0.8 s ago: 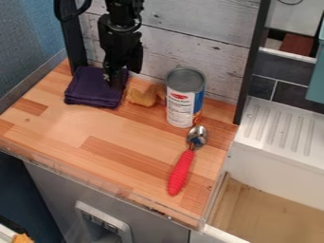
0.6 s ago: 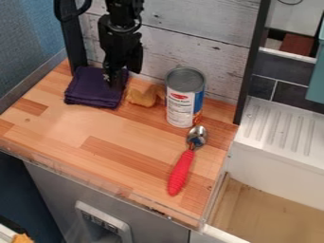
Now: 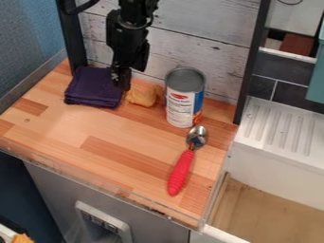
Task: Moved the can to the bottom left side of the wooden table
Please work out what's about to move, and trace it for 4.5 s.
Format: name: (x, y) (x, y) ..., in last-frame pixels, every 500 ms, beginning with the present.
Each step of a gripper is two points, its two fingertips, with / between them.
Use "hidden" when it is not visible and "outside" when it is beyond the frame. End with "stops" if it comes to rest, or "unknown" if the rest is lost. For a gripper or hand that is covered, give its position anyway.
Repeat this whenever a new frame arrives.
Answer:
tin can with white and blue label: (185, 97) (185, 97) (185, 97) (185, 97) (185, 97) (171, 99) (157, 102) (139, 108) (119, 110) (91, 113)
black robot gripper: (121, 90)/(126, 88) (159, 84)/(162, 82) (192, 83)/(193, 80) (209, 86)/(209, 83) (215, 96)/(215, 93) (200, 104)/(200, 101) (184, 113)/(185, 109) (166, 110)/(167, 106) (144, 113)/(145, 110) (113, 119)/(115, 116)

